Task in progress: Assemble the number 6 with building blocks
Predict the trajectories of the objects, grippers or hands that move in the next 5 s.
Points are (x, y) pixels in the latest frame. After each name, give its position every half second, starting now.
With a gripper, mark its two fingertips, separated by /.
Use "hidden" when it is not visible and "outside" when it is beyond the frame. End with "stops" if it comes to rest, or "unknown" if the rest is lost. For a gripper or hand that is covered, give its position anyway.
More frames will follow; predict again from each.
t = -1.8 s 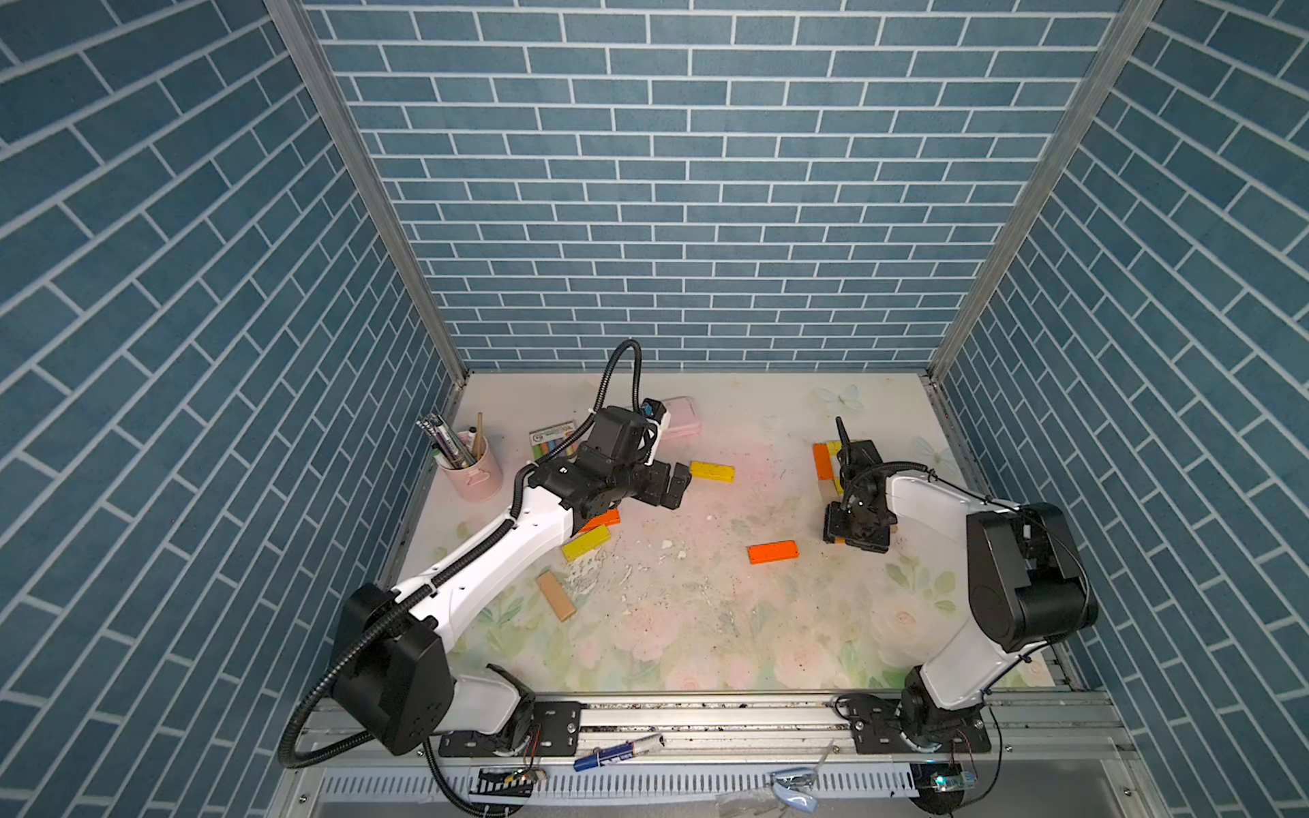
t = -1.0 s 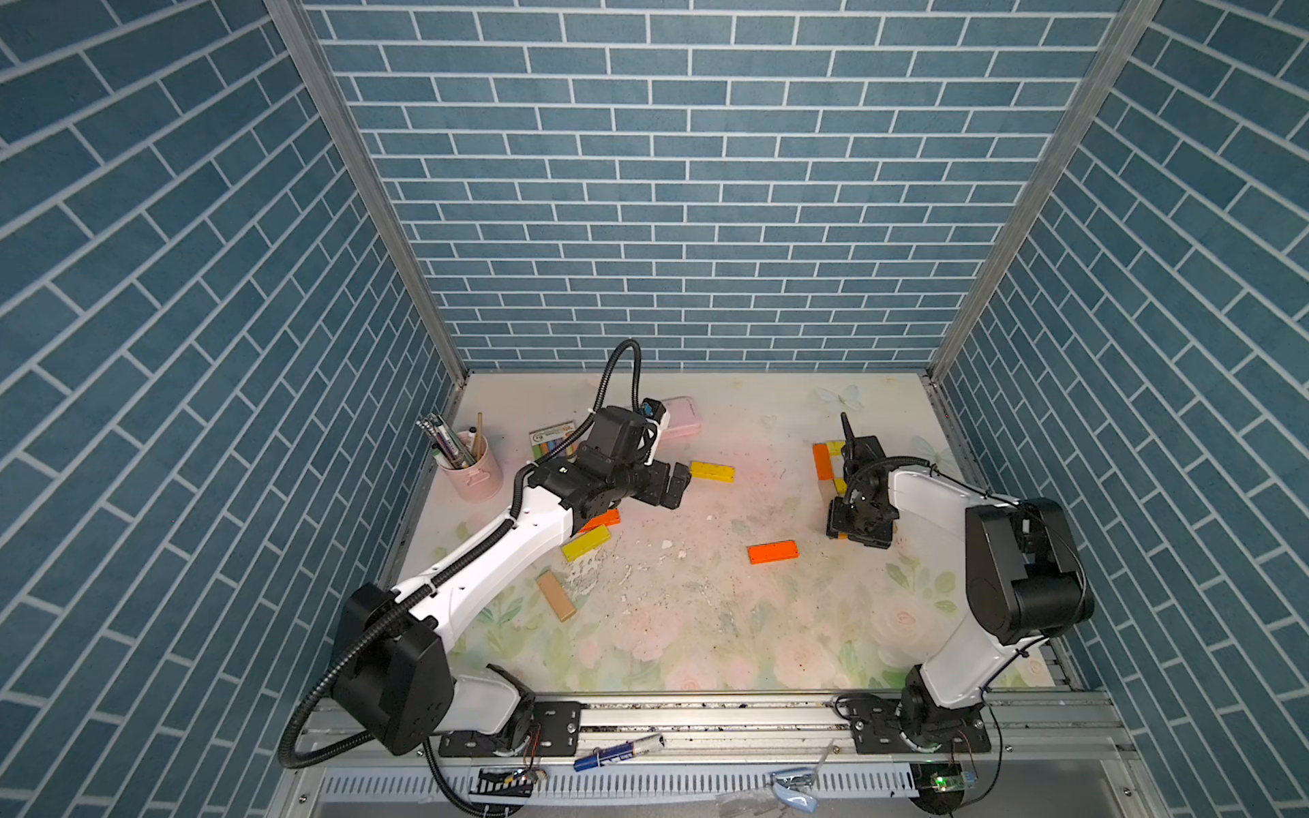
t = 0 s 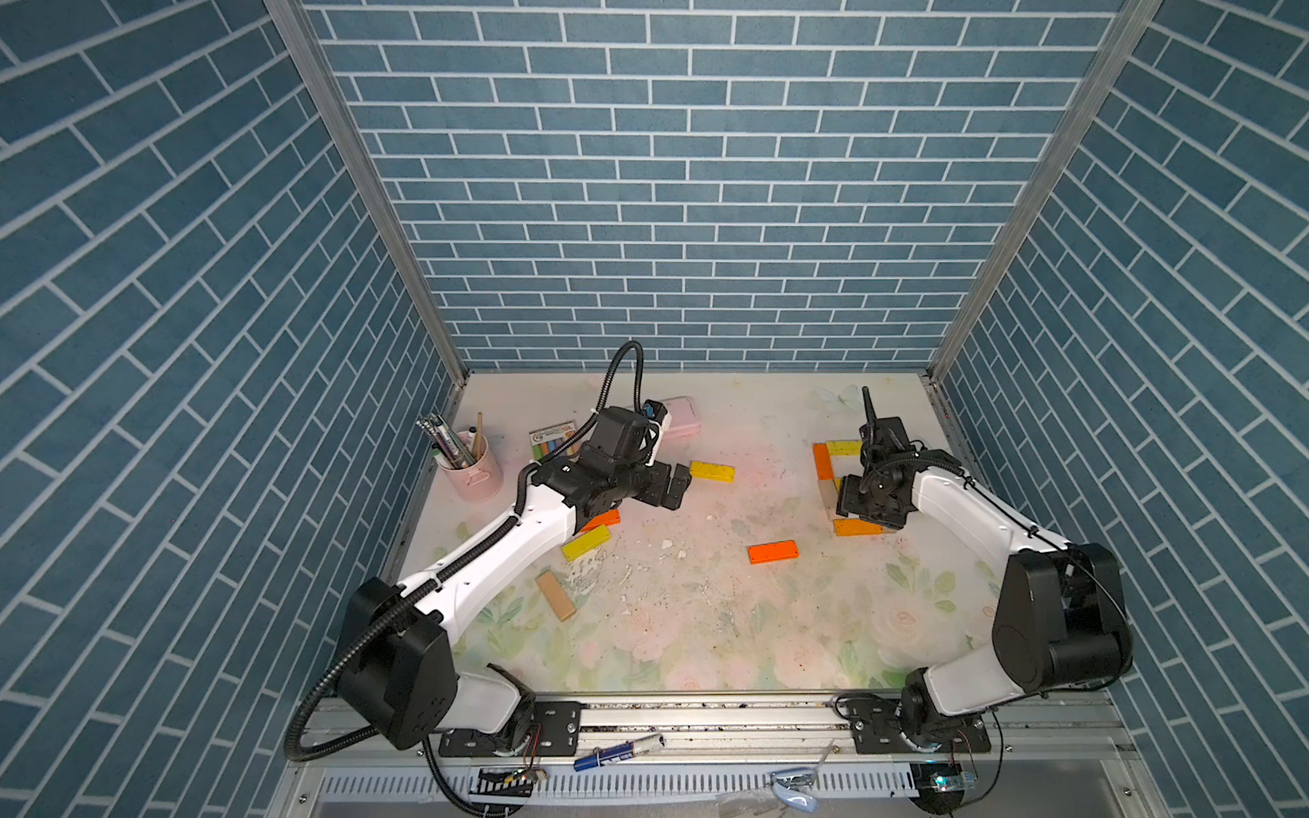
left gripper: (677, 507)/(687, 476) (674, 508)/(685, 478) (672, 509)/(682, 479) (671, 509)/(681, 479) (671, 509)/(681, 479) (670, 508)/(680, 478) (664, 504)/(673, 474) (647, 494)/(654, 463) (636, 486)/(642, 456) stops
right gripper: (843, 511)/(894, 524) (824, 514)/(873, 524) (805, 508)/(852, 516) (791, 492)/(834, 500) (788, 492)/(836, 500) (783, 491)/(831, 499) (761, 477)/(802, 483) (733, 463)/(759, 469) (712, 473)/(732, 481) (708, 474)/(729, 484) (716, 471)/(743, 478)

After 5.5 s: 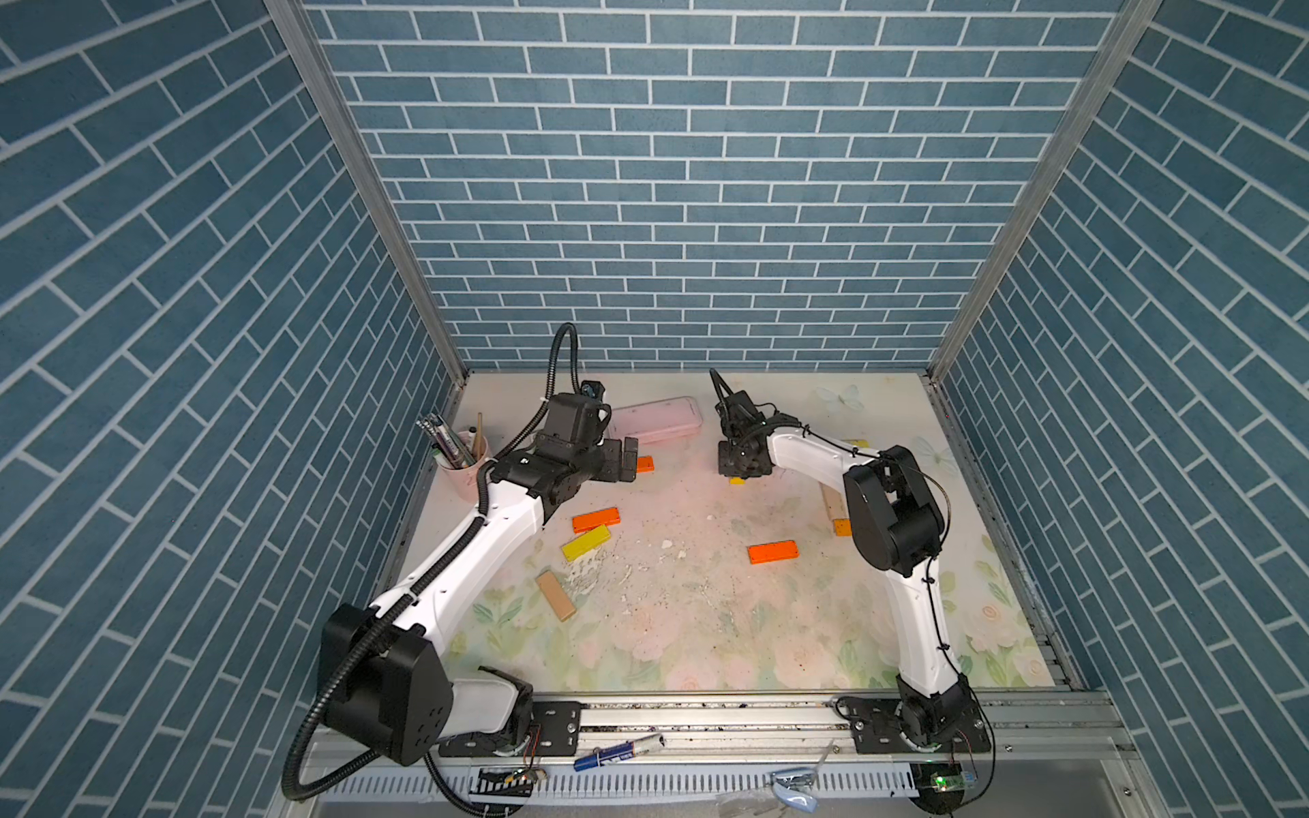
left gripper: (632, 483)/(636, 452) (633, 483)/(637, 452) (634, 483)/(638, 452) (635, 483)/(640, 452) (638, 483)/(642, 452) (691, 526)/(704, 499) (738, 570)/(763, 551) (757, 574)/(783, 558) (756, 573)/(780, 560) (732, 562)/(753, 547) (713, 532)/(738, 525)
right gripper: (722, 472)/(761, 474) (731, 472)/(766, 474) (740, 471)/(771, 474) (751, 470)/(782, 481) (763, 470)/(798, 493) (825, 488)/(859, 505) (878, 500)/(904, 521) (886, 503)/(911, 526) (888, 502)/(912, 525) (884, 501)/(909, 524) (865, 500)/(893, 522)

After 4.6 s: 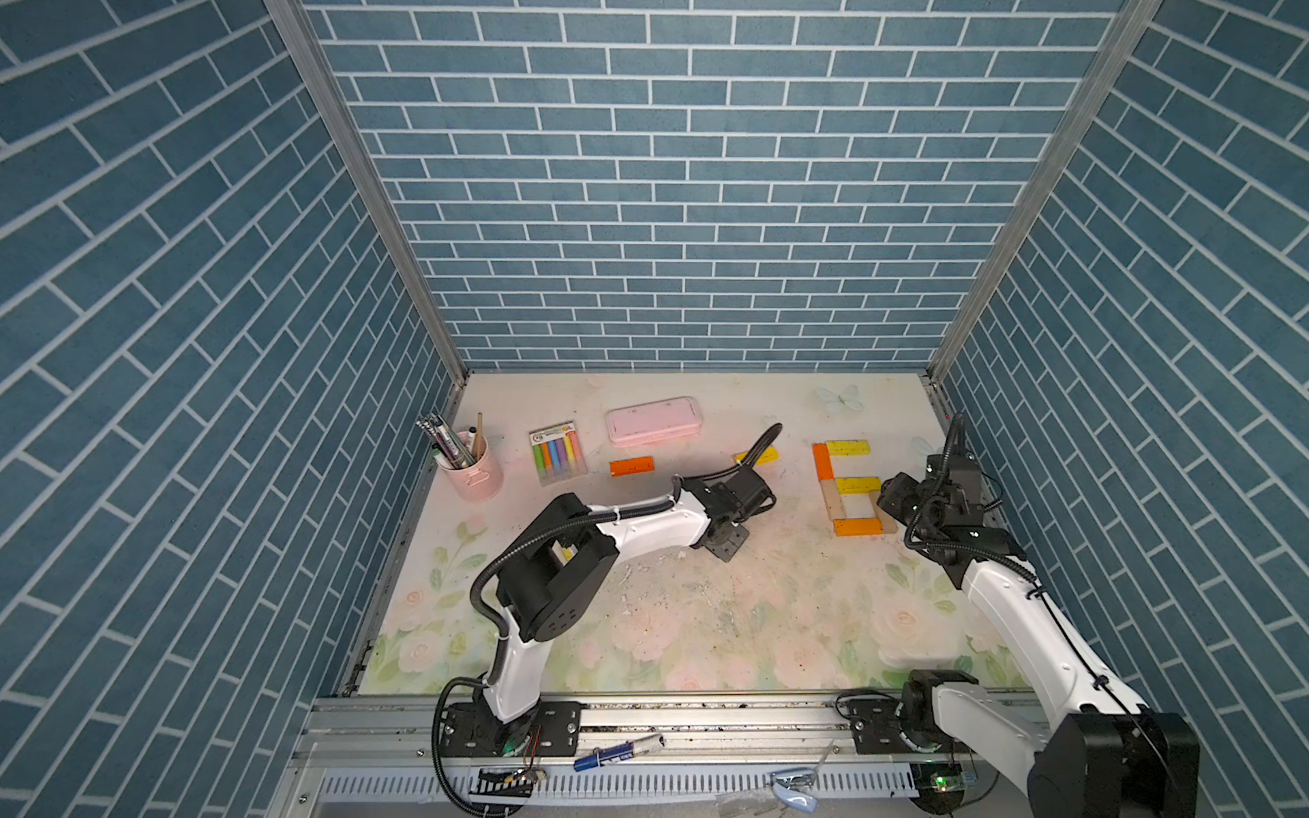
left gripper: (724, 556)/(744, 540) (710, 526)/(736, 521) (701, 508)/(726, 508) (698, 495)/(727, 495) (676, 492)/(691, 475) (656, 495)/(658, 467) (656, 509)/(657, 482) stops
right gripper: (881, 501)/(908, 524) (861, 499)/(889, 522) (847, 496)/(877, 517) (830, 472)/(856, 494) (784, 446)/(809, 463) (745, 433)/(773, 444) (742, 451)/(780, 451) (732, 456)/(776, 452) (735, 459)/(787, 458) stops

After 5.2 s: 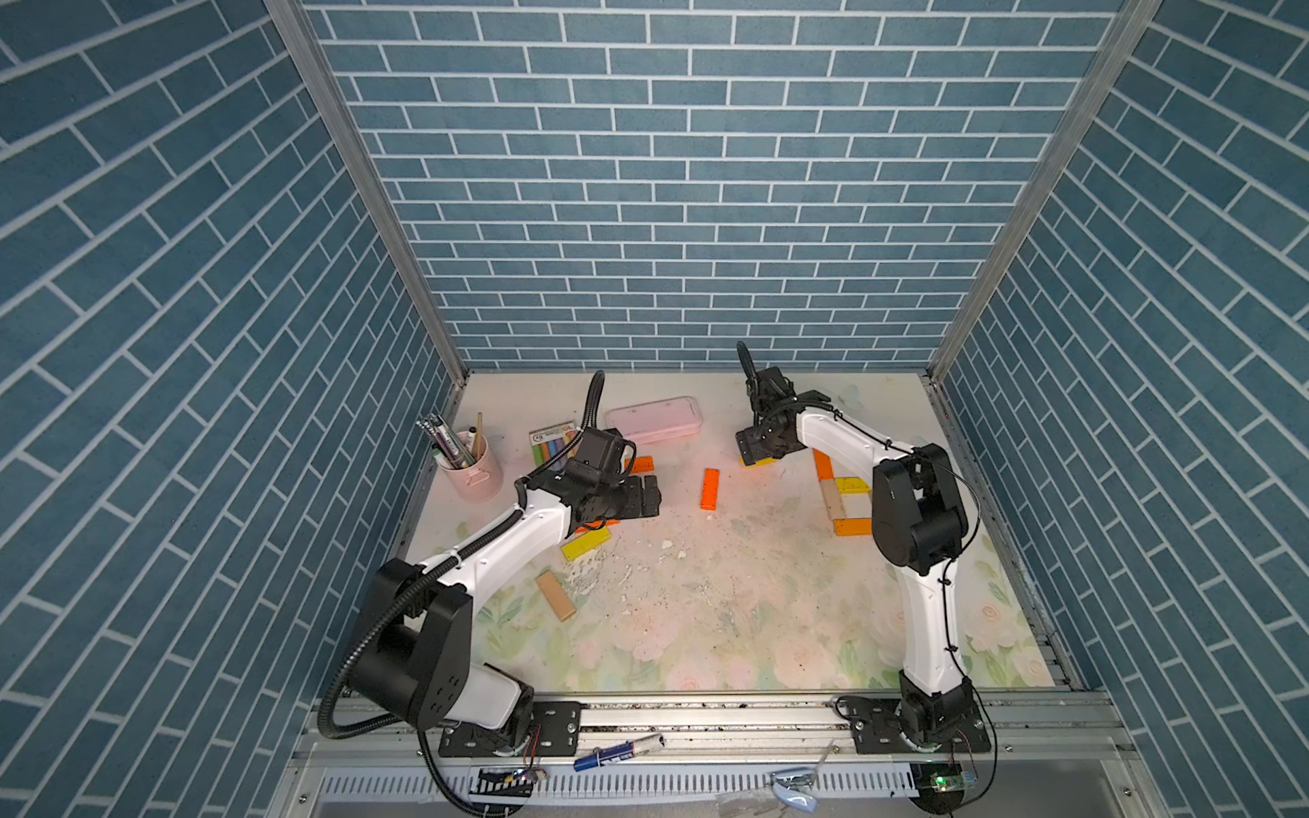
left gripper: (657, 513)/(657, 487) (658, 515)/(657, 489) (659, 518)/(658, 491) (661, 520)/(659, 493) (662, 520)/(660, 494) (662, 521)/(662, 495) (676, 521)/(678, 495) (697, 517)/(708, 495) (700, 512)/(719, 501) (704, 506)/(725, 498) (707, 501)/(729, 493)
right gripper: (742, 458)/(789, 450) (747, 460)/(795, 451) (751, 461)/(800, 451) (753, 463)/(803, 454) (745, 467)/(799, 463) (737, 471)/(795, 473) (733, 469)/(794, 475) (763, 452)/(805, 466) (773, 453)/(811, 469) stops

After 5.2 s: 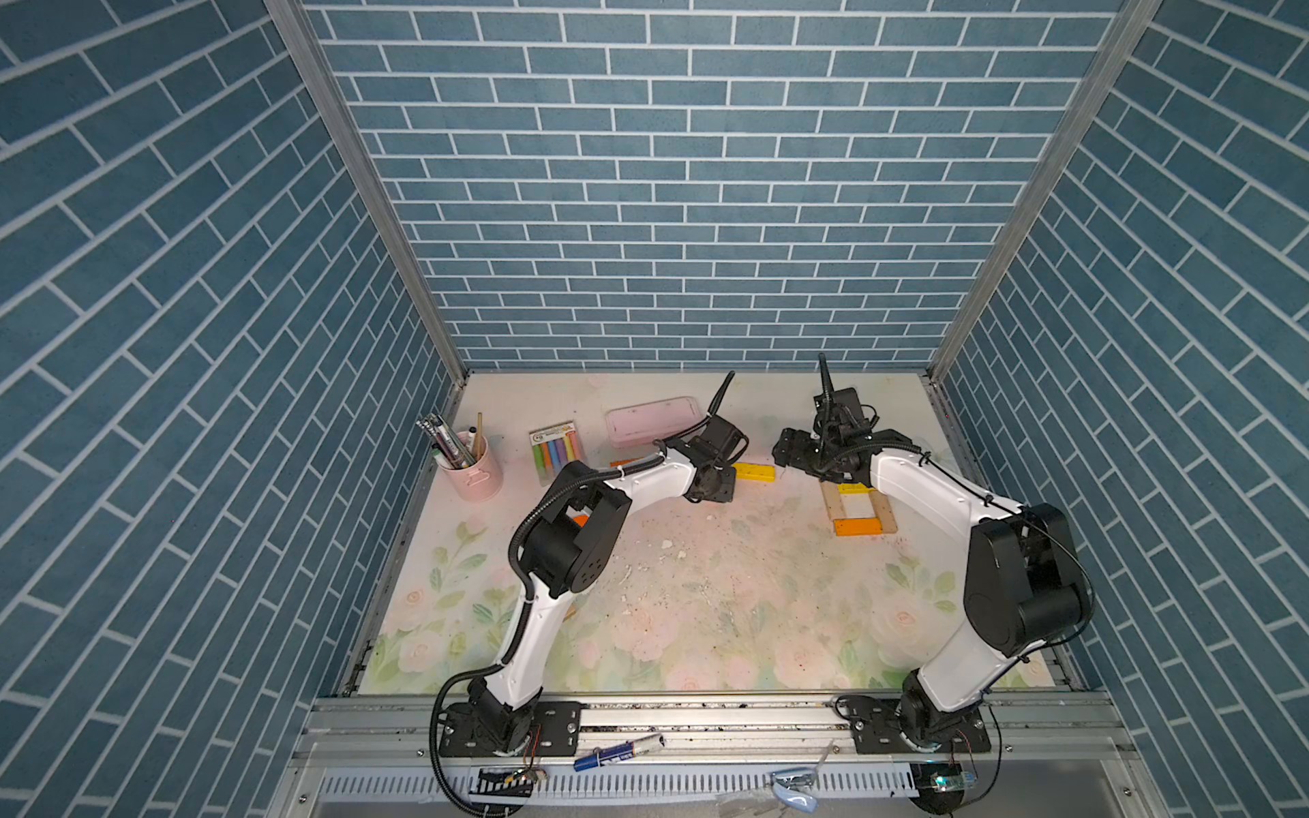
left gripper: (708, 499)/(730, 491) (710, 497)/(733, 490) (712, 495)/(734, 489) (712, 495)/(734, 489) (717, 486)/(739, 476) (680, 486)/(693, 466) (611, 504)/(619, 480) (585, 504)/(604, 489) (584, 499)/(611, 491) (583, 519)/(612, 511) (585, 534)/(615, 524)
right gripper: (777, 456)/(816, 474) (777, 457)/(816, 476) (776, 458)/(816, 476) (775, 458)/(816, 476) (779, 448)/(815, 466) (765, 430)/(792, 447) (717, 435)/(737, 454) (683, 470)/(703, 490) (684, 490)/(706, 511) (690, 486)/(713, 510) (694, 490)/(717, 514)

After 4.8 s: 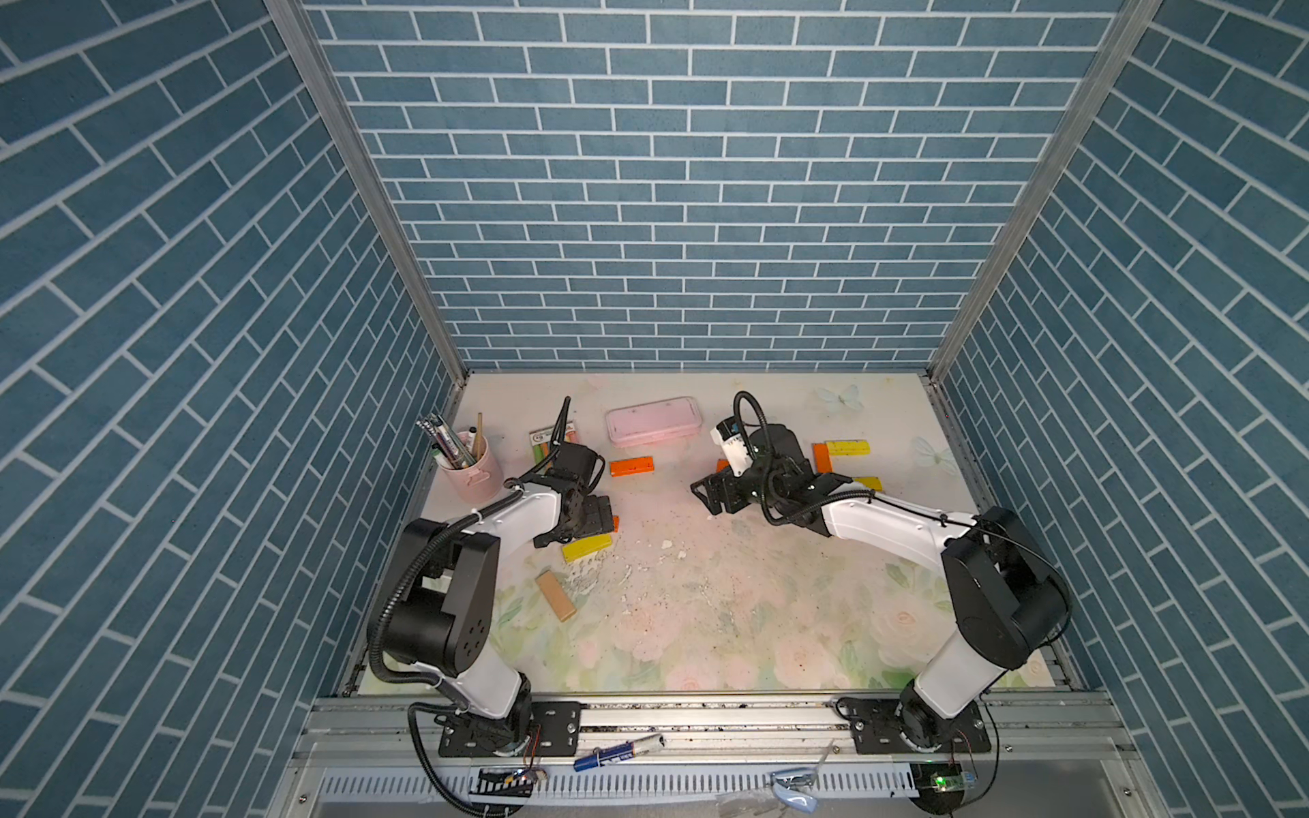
red-orange block: (595, 526) (602, 528) (626, 530) (642, 534) (642, 534) (642, 534) hidden (659, 536) hidden (661, 544) (661, 544)
left gripper: (579, 536)/(609, 526) (594, 530)/(623, 521) (619, 526)/(646, 520) (660, 526)/(687, 521) (636, 526)/(663, 517) (630, 542)/(657, 536) (644, 552)/(671, 544) (657, 566)/(684, 557) (668, 569)/(695, 559) (673, 562)/(699, 553) (665, 562)/(687, 558)
right gripper: (691, 489)/(714, 513) (700, 492)/(722, 516) (713, 495)/(734, 519) (725, 498)/(741, 520) (720, 501)/(736, 521) (708, 503)/(724, 521) (722, 495)/(738, 515) (734, 502)/(750, 523) (752, 512)/(766, 537) stops

